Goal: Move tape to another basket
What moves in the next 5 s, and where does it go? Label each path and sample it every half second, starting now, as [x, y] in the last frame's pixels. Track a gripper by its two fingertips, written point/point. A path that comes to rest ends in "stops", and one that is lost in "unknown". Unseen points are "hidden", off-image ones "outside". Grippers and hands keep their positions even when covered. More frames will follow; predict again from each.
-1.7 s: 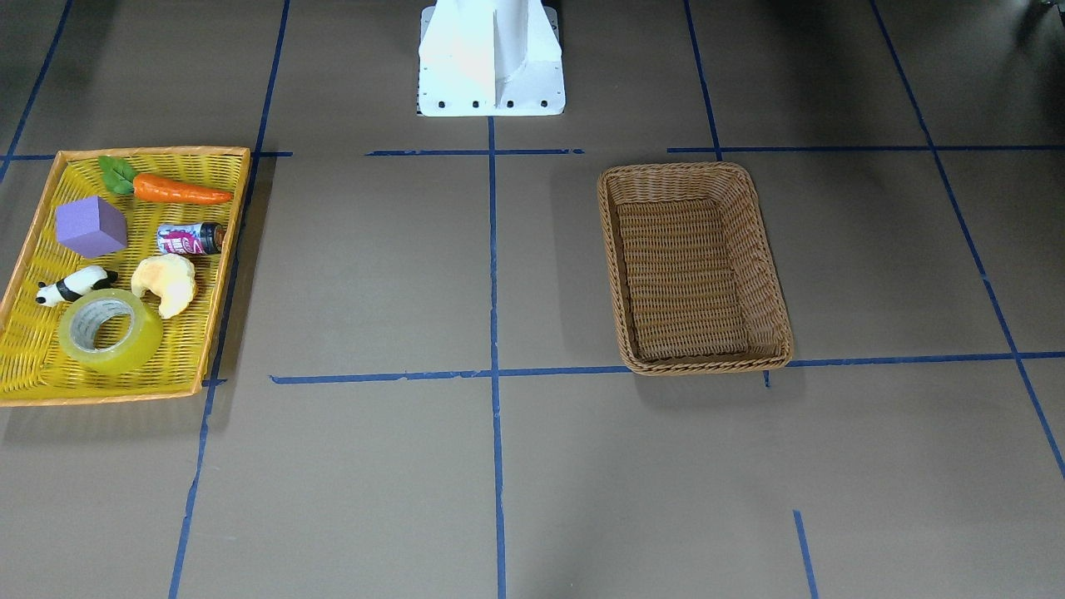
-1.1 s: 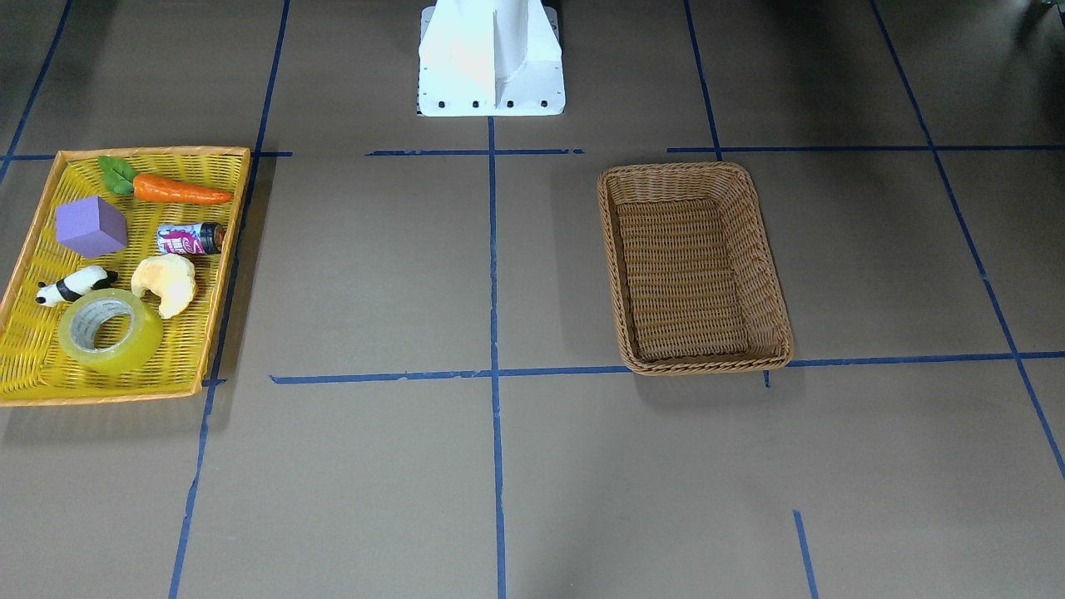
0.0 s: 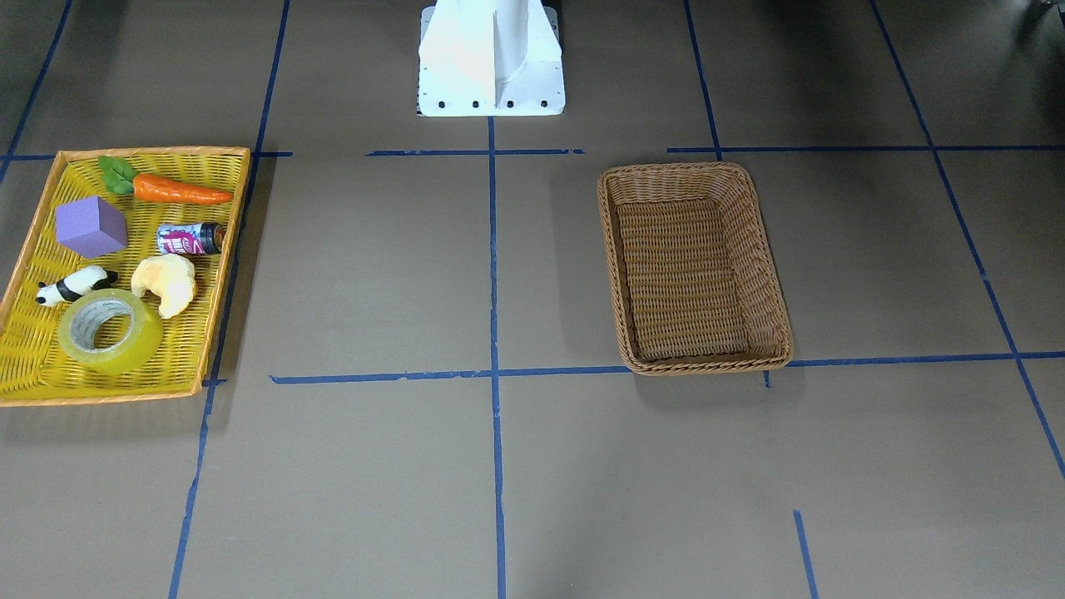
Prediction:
yellow tape roll: [110, 331] [110, 331] [110, 331] [110, 331] [110, 331] [110, 333] [110, 336] [114, 329] [123, 310] [191, 286] [276, 259]
robot's left gripper: outside outside outside outside outside outside outside outside outside [1038, 268]/[974, 264] [871, 260]/[819, 252]
robot's right gripper: outside outside [26, 297]/outside [94, 321]/[30, 333] [114, 321]/[52, 333] [111, 334]/[50, 344] [94, 341]/[70, 345] [78, 336]/[63, 339] [91, 313]/[78, 316] [187, 292]/[176, 294] [277, 267]/[268, 270]

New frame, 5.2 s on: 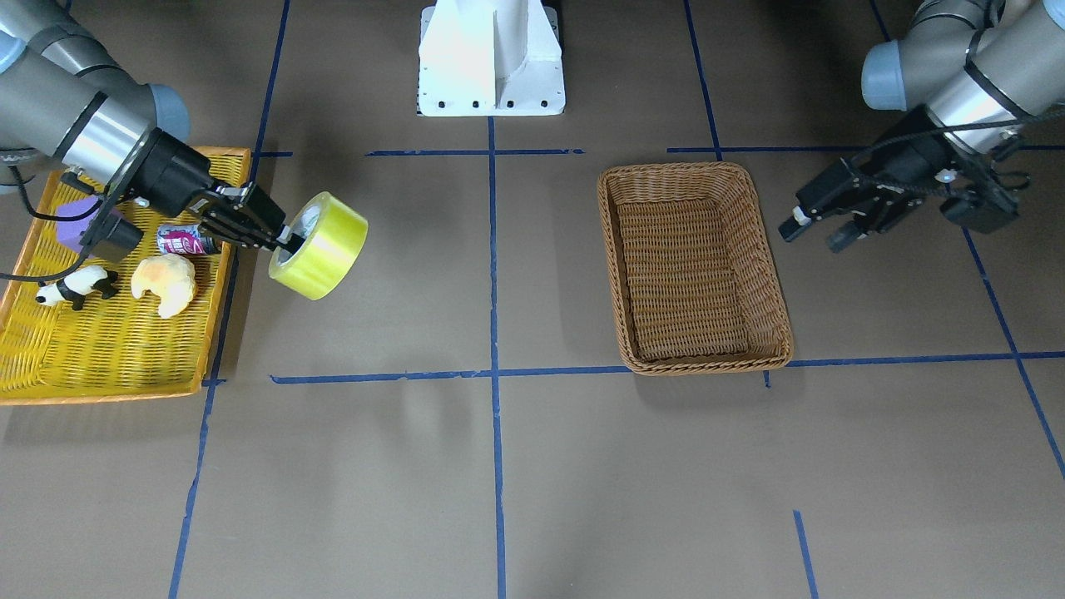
yellow tape roll: [318, 246] [363, 176] [409, 105] [438, 75] [462, 59] [478, 48] [486, 45] [491, 46] [509, 55] [535, 68] [582, 115]
robot's left gripper: [829, 248]/[784, 237] [737, 203]/[708, 183] [646, 142]/[637, 109] [555, 83]/[550, 45] [516, 56]/[511, 16] [497, 49]/[493, 9] [488, 46]/[483, 6] [486, 44]/[481, 8] [476, 28]/[474, 19] [495, 41]/[494, 33] [565, 117]/[560, 111]
robot's right gripper: [307, 252]/[300, 256] [351, 190]/[346, 196] [407, 118]/[404, 127] [444, 82]/[442, 92] [465, 70]/[462, 80] [472, 65]/[469, 75] [478, 63]/[475, 73] [479, 62]/[476, 71] [478, 50]/[470, 81] [471, 45]/[461, 87] [434, 96]/[416, 138]

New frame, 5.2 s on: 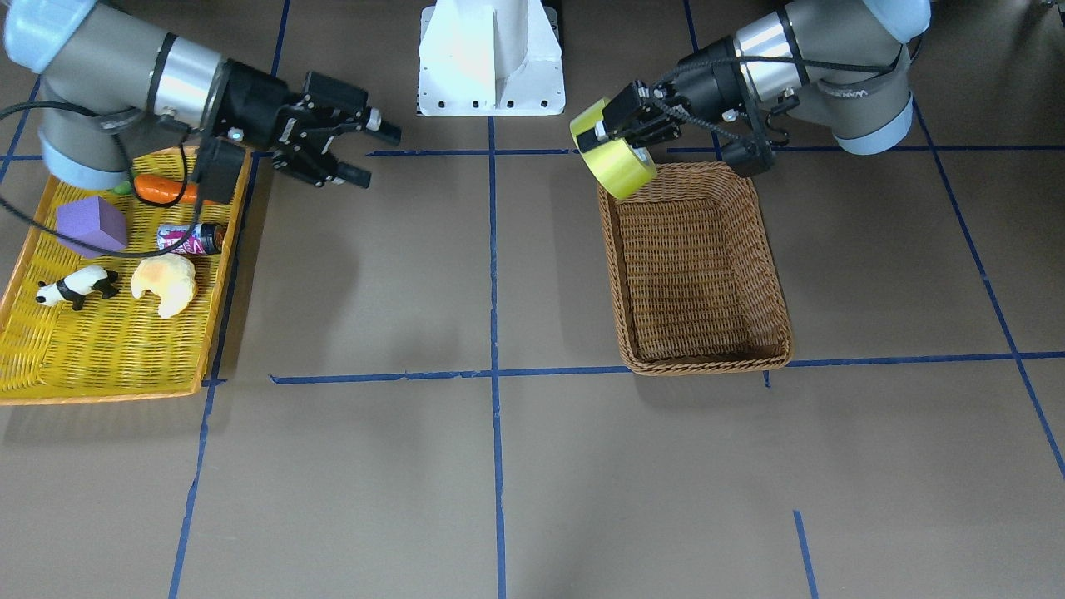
yellow tape roll: [612, 148] [647, 201] [674, 243] [684, 260] [691, 271] stops
robot's left gripper: [587, 150]/[579, 145] [618, 204]/[608, 202] [650, 241]/[638, 240] [668, 250]/[654, 250] [703, 246]/[660, 244] [782, 225]/[715, 221] [933, 226]/[860, 216] outside/[1006, 207] outside outside outside
robot's right gripper: [401, 139]/[373, 179] [340, 226]/[294, 258] [242, 274]/[174, 297] [126, 281]/[45, 304] [89, 282]/[5, 304] [22, 281]/outside outside outside outside outside outside

